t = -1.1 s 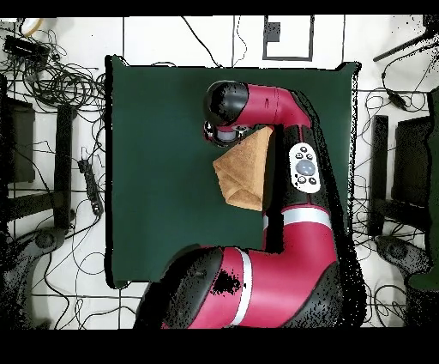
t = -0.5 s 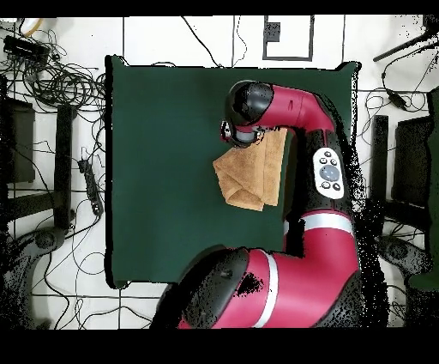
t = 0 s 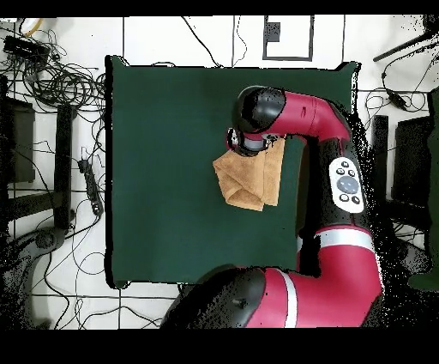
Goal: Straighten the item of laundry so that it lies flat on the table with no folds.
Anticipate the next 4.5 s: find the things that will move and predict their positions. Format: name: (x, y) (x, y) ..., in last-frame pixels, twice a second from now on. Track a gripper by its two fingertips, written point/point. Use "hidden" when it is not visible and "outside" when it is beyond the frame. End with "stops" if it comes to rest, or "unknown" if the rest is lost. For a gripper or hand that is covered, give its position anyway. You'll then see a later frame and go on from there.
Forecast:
gripper: (239, 151)/(253, 153) (237, 157)/(252, 158) (227, 156)/(242, 157) (220, 157)/(235, 157) (220, 157)/(234, 158) (218, 160)/(232, 161) (217, 165)/(230, 165) stops

